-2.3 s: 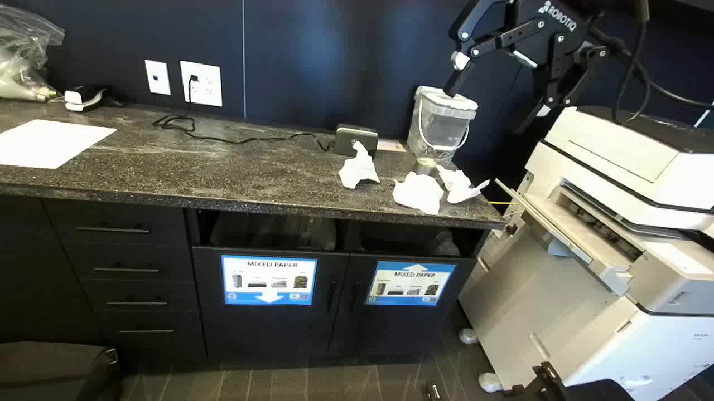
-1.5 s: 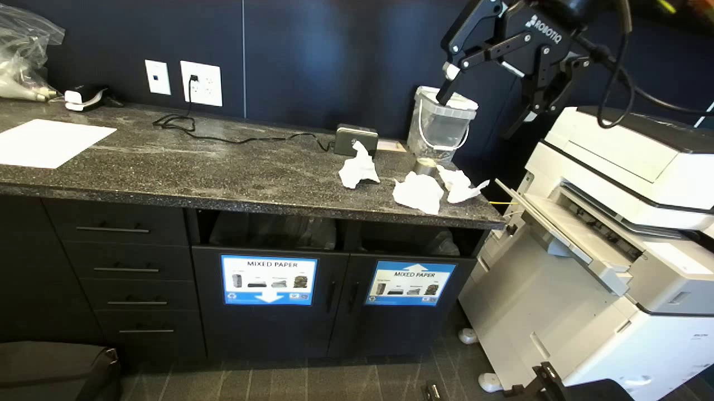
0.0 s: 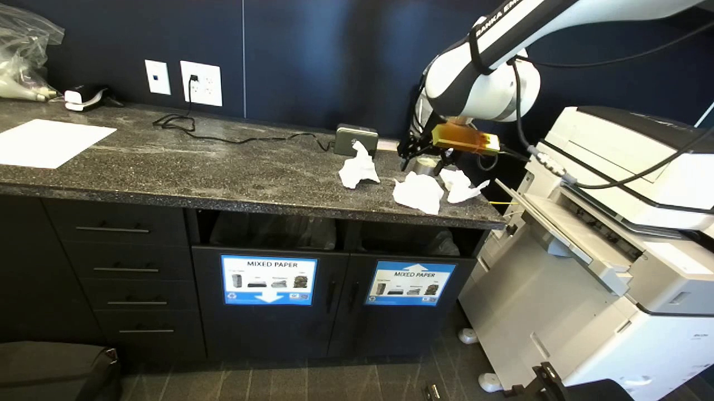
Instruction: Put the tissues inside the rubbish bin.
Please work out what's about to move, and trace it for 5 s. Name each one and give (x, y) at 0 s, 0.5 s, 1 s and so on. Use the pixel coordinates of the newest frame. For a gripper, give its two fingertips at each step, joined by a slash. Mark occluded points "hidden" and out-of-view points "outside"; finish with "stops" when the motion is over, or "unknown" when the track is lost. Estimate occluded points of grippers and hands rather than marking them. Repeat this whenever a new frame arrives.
gripper: (434, 172)/(404, 169) (436, 173)/(408, 172) (438, 177)/(412, 176) (436, 185)/(411, 185) (436, 188)/(411, 188) (436, 189)/(411, 189) (431, 191)/(413, 191) (425, 191)/(420, 191) (426, 199)/(423, 199) stops

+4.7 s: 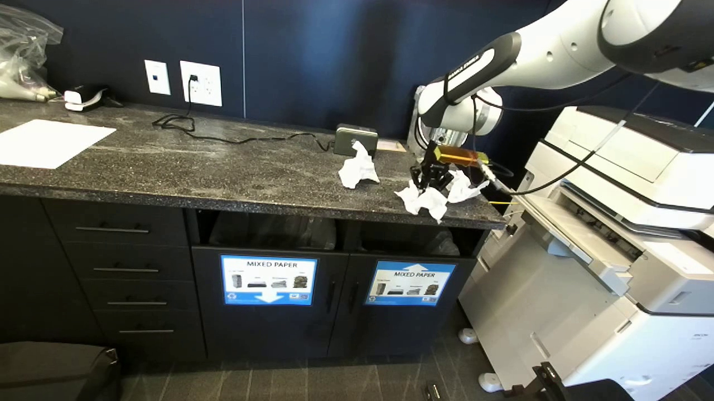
crumpled white tissue: (424, 200) (426, 203) (434, 224) (421, 241) (407, 256) (410, 249) (425, 237) (423, 270) (407, 295) (393, 268) (404, 251)
gripper: (425, 200)/(422, 199) (428, 202)/(424, 201) (436, 222)/(432, 222) (429, 249)/(425, 249) (410, 253)/(407, 255) (411, 244)/(408, 246) (430, 226)/(427, 228) (433, 254)/(431, 257) (410, 293)/(407, 296) (397, 267)/(395, 268) (408, 246)/(405, 245)

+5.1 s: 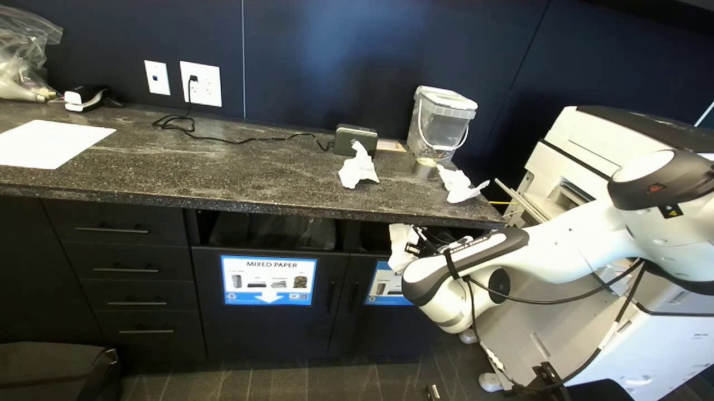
crumpled white tissue: (406, 248) (402, 244) (396, 242) (394, 242) (387, 242) (378, 239) (377, 236) stops
gripper: (409, 245)/(407, 244) (407, 235)/(405, 234) (403, 231)/(401, 229) (401, 234)/(400, 232) (392, 237)/(390, 235) (381, 242)/(379, 241) (385, 231)/(383, 230) (387, 228)/(384, 227) (388, 231)/(385, 230) (388, 248)/(371, 245) (395, 244)/(371, 239)

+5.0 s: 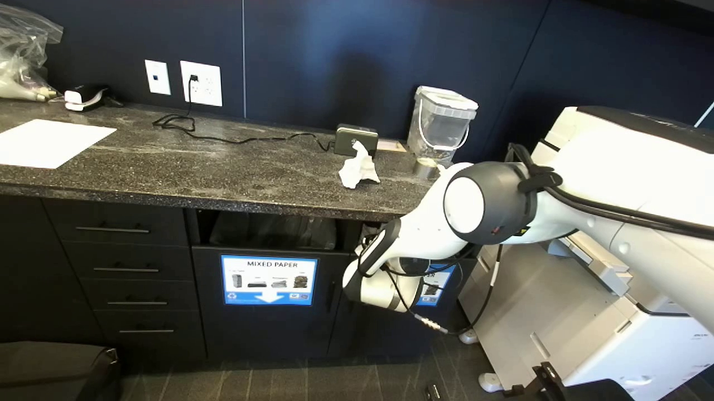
gripper: (395, 244)/(371, 239) (395, 225)/(370, 221) (390, 238)/(365, 236) (388, 248)/(364, 249) (404, 244)/(380, 248) (417, 233)/(393, 238) (426, 226)/(400, 231) (436, 175)/(409, 180) (448, 120)/(419, 125) (462, 147)/(435, 152) (477, 161)/(450, 162)

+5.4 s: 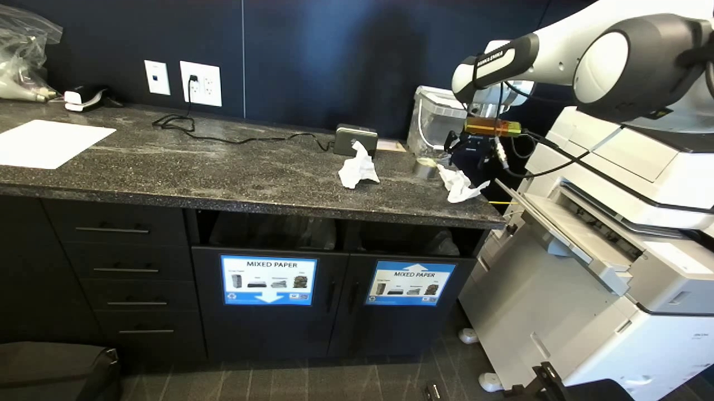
crumpled white tissue: (460, 186) (460, 186) (460, 186) (460, 186) (457, 184) (456, 184) (450, 184) (442, 187) (435, 189) (431, 195) (425, 206)
gripper: (480, 167)/(453, 164) (470, 172)/(444, 169) (469, 179)/(443, 175) (471, 188)/(446, 184) (464, 189)/(452, 187) (460, 189)/(457, 188) (456, 192)/(451, 191) (446, 194)/(441, 194) (440, 197)/(436, 197) (437, 203)/(433, 202) (431, 215)/(427, 214)

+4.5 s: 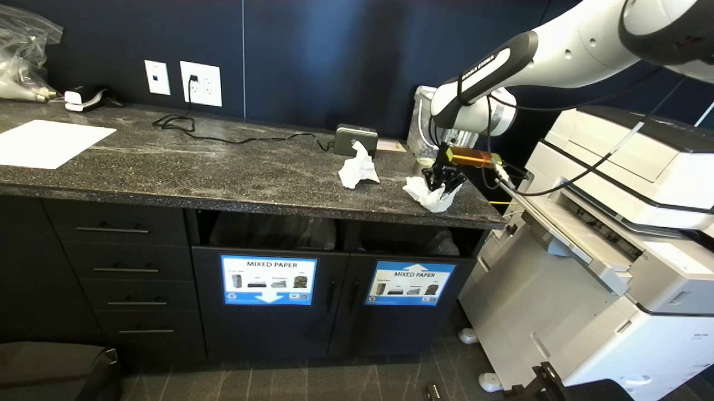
crumpled white tissue: (432, 194) (425, 205) (429, 220) (419, 228) (393, 225) (389, 231) (392, 236) (384, 235) (387, 253) (384, 246) (382, 239)
gripper: (437, 202)/(433, 202) (431, 213)/(427, 213) (437, 233)/(433, 233) (420, 235)/(416, 237) (393, 224)/(389, 227) (387, 230)/(383, 233) (405, 245)/(401, 249) (389, 237)/(385, 239) (391, 256)/(387, 258) (387, 249)/(383, 250) (386, 226)/(382, 226)

